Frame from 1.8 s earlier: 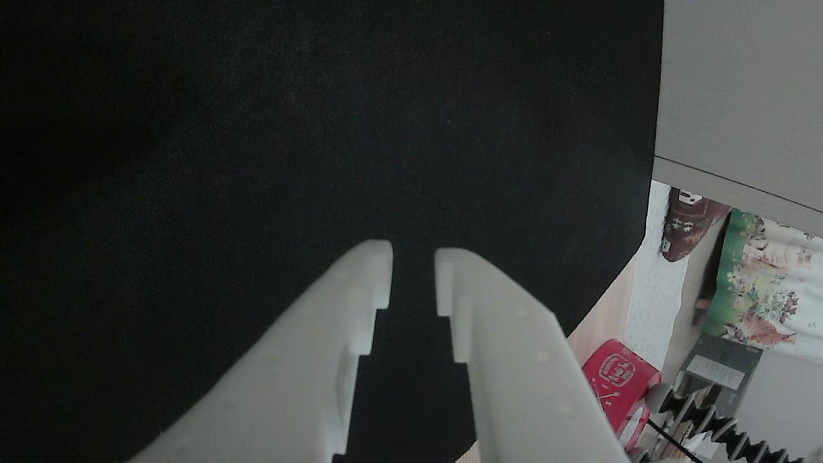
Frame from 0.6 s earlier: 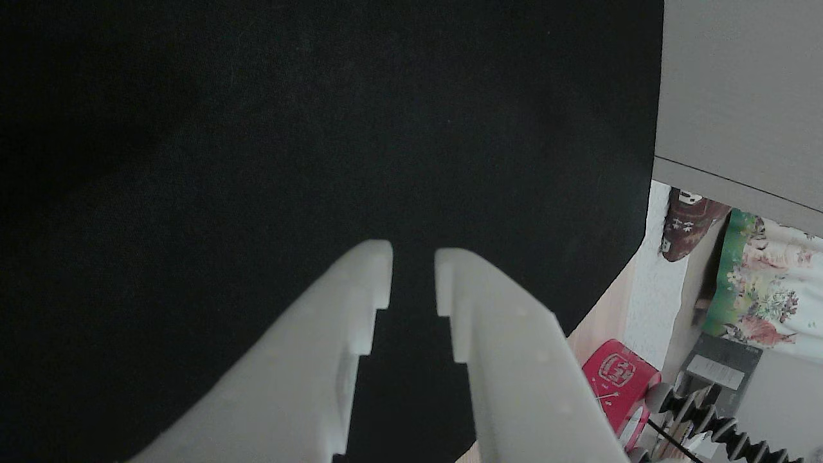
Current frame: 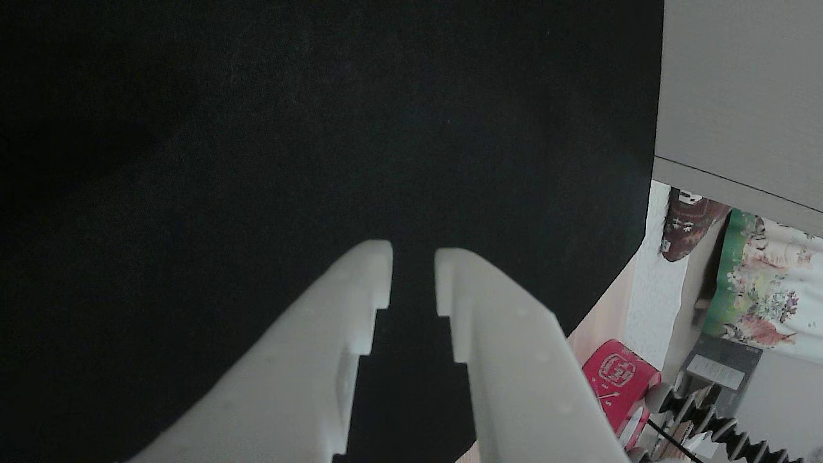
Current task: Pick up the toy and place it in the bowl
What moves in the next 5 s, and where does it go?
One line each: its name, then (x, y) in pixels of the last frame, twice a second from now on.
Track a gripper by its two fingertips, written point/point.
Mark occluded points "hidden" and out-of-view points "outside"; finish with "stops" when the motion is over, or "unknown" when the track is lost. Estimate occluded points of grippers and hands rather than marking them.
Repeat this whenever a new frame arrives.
red toy meat cube: hidden hidden hidden hidden hidden hidden (237, 10) (257, 119) (332, 162) (397, 161) (412, 165)

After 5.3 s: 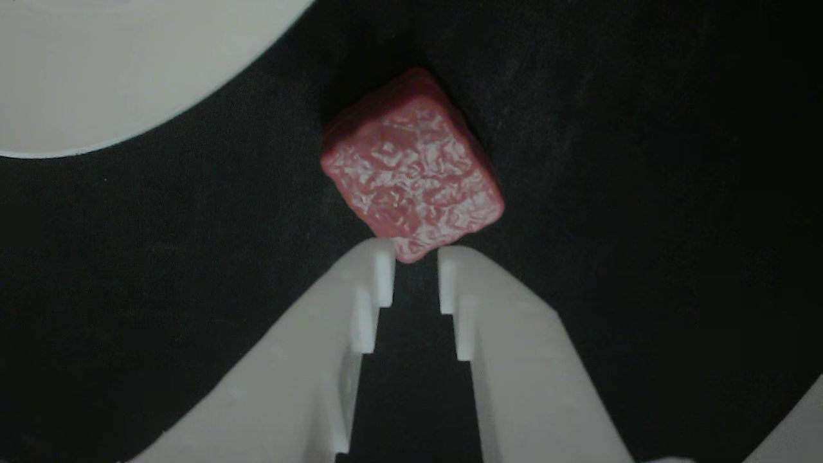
red toy meat cube: (413, 165) (411, 158) (415, 155) (441, 165) (514, 204) (571, 241) (550, 260) (479, 247) (477, 248) (471, 232) (464, 213)
white robot gripper: (386, 239)/(447, 248) (386, 240)/(447, 248) (386, 240)/(490, 250) (386, 239)/(703, 258) (386, 240)/(704, 259) (386, 240)/(705, 260) (385, 239)/(679, 257) (382, 239)/(578, 248) (381, 239)/(576, 249) (381, 240)/(588, 250) (381, 240)/(602, 250)

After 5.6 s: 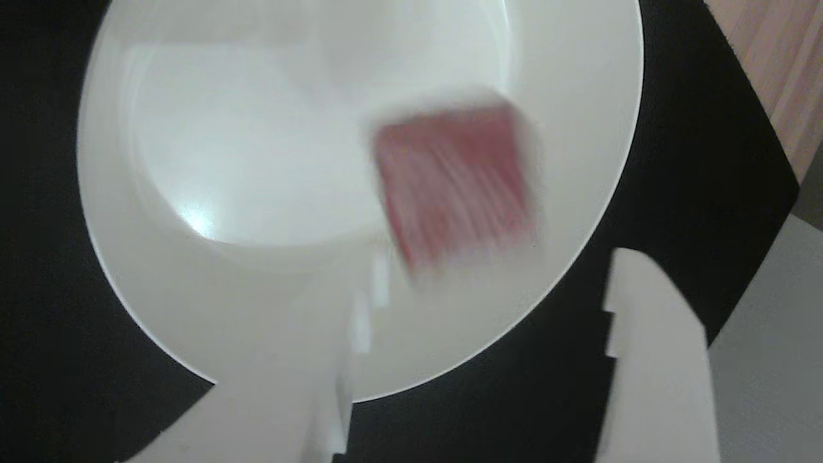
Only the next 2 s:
red toy meat cube: (455, 189) (440, 166) hidden hidden hidden
white robot gripper: (381, 240)/(620, 250) (382, 242)/(601, 251) (382, 243)/(448, 251) stops

